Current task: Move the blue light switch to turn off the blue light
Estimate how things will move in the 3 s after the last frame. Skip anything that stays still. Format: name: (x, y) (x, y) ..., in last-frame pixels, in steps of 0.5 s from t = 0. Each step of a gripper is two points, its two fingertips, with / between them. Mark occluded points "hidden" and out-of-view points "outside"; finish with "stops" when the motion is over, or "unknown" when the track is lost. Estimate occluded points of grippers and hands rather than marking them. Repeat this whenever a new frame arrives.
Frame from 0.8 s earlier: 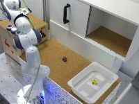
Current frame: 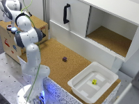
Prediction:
gripper: (14, 24)/(14, 24) (14, 25)/(14, 25) (14, 18)/(14, 18) (19, 14)/(16, 15) (24, 13)/(16, 14) (27, 14)/(18, 15) (35, 21)/(27, 19)

